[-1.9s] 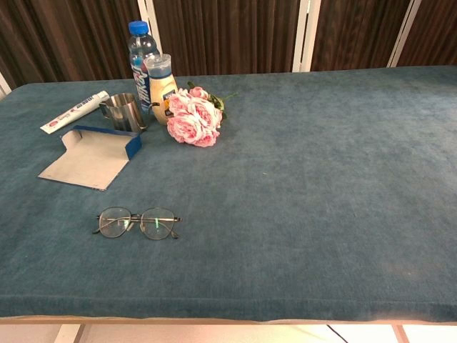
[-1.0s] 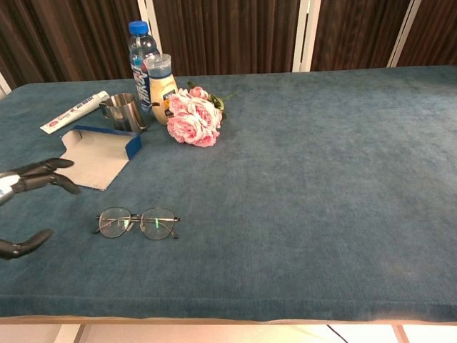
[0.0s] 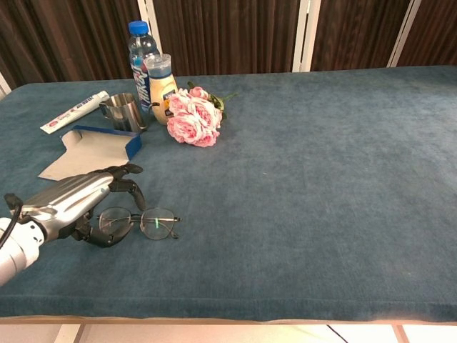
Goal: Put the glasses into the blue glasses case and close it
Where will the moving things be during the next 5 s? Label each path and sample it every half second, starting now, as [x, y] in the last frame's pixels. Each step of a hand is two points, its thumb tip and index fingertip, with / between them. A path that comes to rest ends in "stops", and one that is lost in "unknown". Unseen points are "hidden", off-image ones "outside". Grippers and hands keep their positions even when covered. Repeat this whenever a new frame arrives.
thin-framed glasses: [137, 223] [136, 223] [127, 213] [86, 172] [61, 144] [77, 140] [87, 142] [91, 149] [94, 144] [97, 145] [97, 145]
five-fingered robot hand: [131, 224]/[144, 209] [135, 222]/[139, 213] [126, 208]/[127, 203] [82, 170]/[84, 164] [58, 141]/[58, 135] [74, 138]/[75, 132] [86, 140]/[87, 135] [92, 145]/[93, 141] [91, 141]/[95, 137] [94, 140]/[106, 116] [108, 157]/[116, 138]

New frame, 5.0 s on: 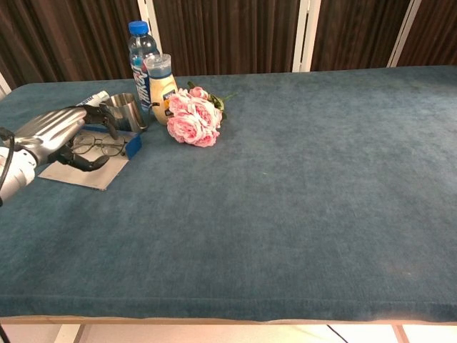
thin-framed glasses: [97, 145] [97, 145] [97, 145] [97, 145] [99, 143] [101, 139] [105, 135] [107, 131] stops
blue glasses case: [92, 156] [92, 156] [92, 156] [92, 155] [94, 153] [96, 149] [100, 144] [102, 140] [102, 137] [106, 131] [106, 131]
small steel pitcher: [126, 114] [126, 114] [126, 114] [126, 114] [126, 113] [127, 112] [130, 109] [132, 106] stops
five-fingered robot hand: [108, 157]/[116, 138] [75, 182]/[88, 158] [77, 187]/[89, 158] [78, 187]/[90, 160] [79, 184]/[92, 159] [82, 180]/[93, 155] [87, 173]/[97, 148] [91, 168]/[97, 151] [92, 164]/[94, 154] [90, 149]/[91, 144] [91, 145]/[93, 138]

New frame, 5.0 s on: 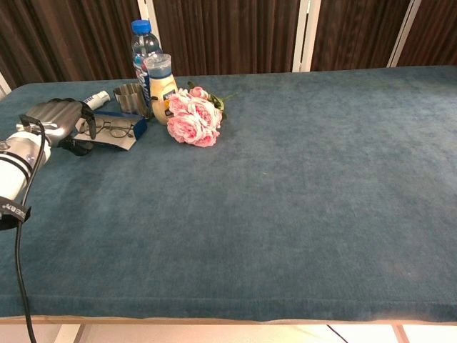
thin-framed glasses: [106, 128] [106, 129] [96, 148] [49, 191] [44, 194] [49, 186] hidden hidden hidden hidden hidden
blue glasses case: [106, 131] [104, 131] [90, 149] [43, 191] [39, 196] [44, 185] [49, 179] [51, 173] stops
five-fingered robot hand: [91, 145]/[93, 138] [94, 139]/[94, 134] [71, 144]/[71, 138] [6, 184]/[7, 178] [19, 190]/[20, 182] [37, 179]/[39, 171] [49, 167]/[50, 159] [55, 159]/[56, 151] [54, 153]/[59, 141] [53, 146]/[64, 119] [56, 169]/[71, 128]

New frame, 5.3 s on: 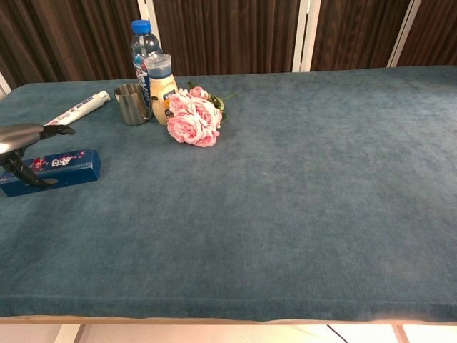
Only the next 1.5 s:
five-fingered robot hand: [57, 182]/[74, 132] [54, 183]/[67, 151] [56, 182]/[73, 134] outside

